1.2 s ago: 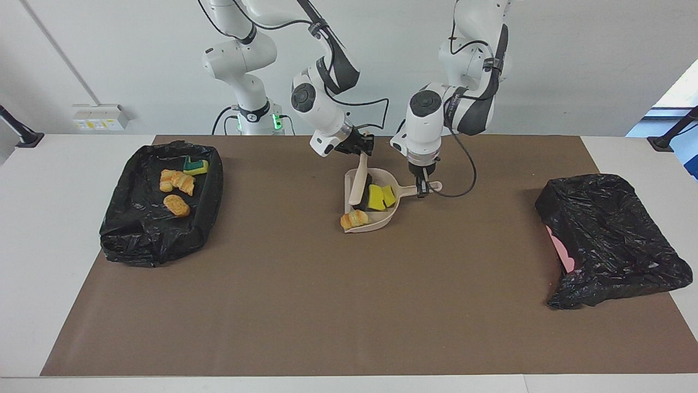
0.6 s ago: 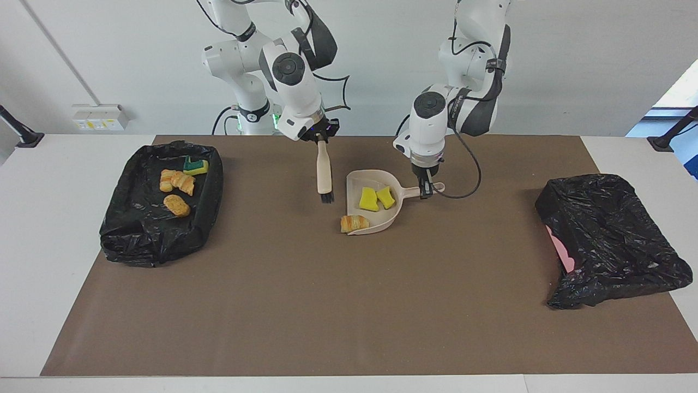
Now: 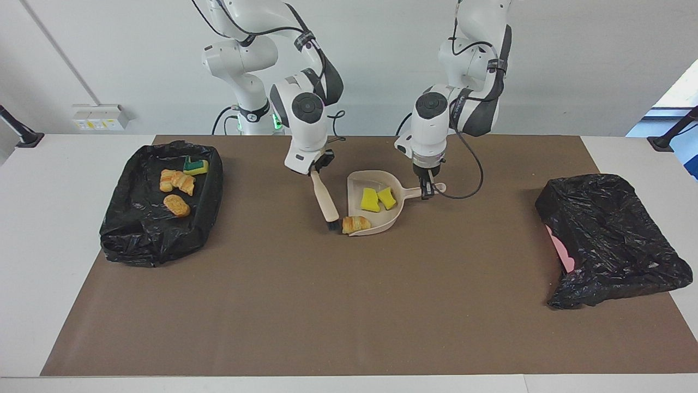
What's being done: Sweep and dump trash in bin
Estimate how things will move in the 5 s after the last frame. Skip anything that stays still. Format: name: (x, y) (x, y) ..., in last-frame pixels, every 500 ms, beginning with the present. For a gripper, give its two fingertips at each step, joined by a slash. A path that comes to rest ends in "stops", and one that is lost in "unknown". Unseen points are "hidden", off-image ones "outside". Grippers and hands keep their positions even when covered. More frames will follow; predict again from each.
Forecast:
beige hand brush with black bristles: (325, 199) (339, 184) (316, 156) (326, 156) (343, 158) (351, 158) stops
beige dustpan: (381, 201) (381, 201) (383, 205) (417, 216) (478, 220) (542, 220) (629, 205) (650, 199) (661, 196) (676, 192) (649, 200)
larger yellow sponge piece: (370, 200) (370, 200) (372, 204) (409, 213) (469, 218) (532, 220) (615, 204) (624, 201) (595, 213) stops
smaller yellow sponge piece: (387, 198) (387, 198) (389, 202) (428, 210) (487, 212) (548, 210) (628, 193) (644, 185) (593, 196) (599, 196) (599, 196)
striped bread roll: (356, 224) (371, 221) (375, 225) (417, 236) (486, 240) (560, 240) (651, 221) (657, 217) (621, 233) stops
robot's left gripper: (423, 190)/(424, 198) (423, 191)/(425, 199) (425, 193)/(427, 201) (468, 203)/(471, 211) (521, 194)/(527, 203) (580, 185)/(590, 192) (664, 165)/(678, 171) outside outside outside outside
robot's right gripper: (310, 174)/(317, 172) (326, 157)/(334, 155) (314, 127)/(322, 128) (321, 131)/(329, 131) (344, 140)/(351, 140) (349, 141)/(356, 141) (345, 143)/(365, 143) (312, 146)/(340, 150) (263, 141)/(291, 152) (213, 144)/(243, 155) (179, 143)/(213, 151)

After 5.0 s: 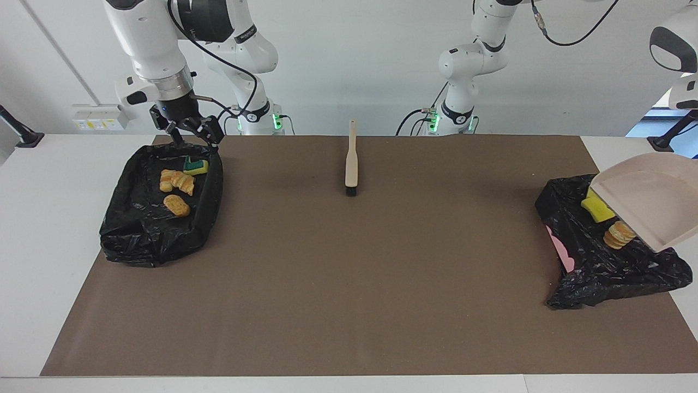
beige dustpan: (655, 198) (573, 228) (493, 252) (403, 267) (362, 279) stops
robot's left gripper: outside (609, 175)/(623, 181) (508, 195)/(520, 199) (412, 213)/(423, 216) (362, 229)/(373, 230) (359, 230)/(371, 231) (362, 229)/(395, 230) (435, 198)/(473, 203) (521, 143)/(563, 151) (533, 125)/(575, 132) (537, 123)/(580, 130)
robot's right gripper: (181, 143)/(214, 152) (155, 141)/(191, 147) (141, 139)/(179, 146) (140, 139)/(178, 146) (137, 139)/(175, 146) (139, 140)/(177, 147) (141, 140)/(179, 145) (145, 138)/(184, 143) stops

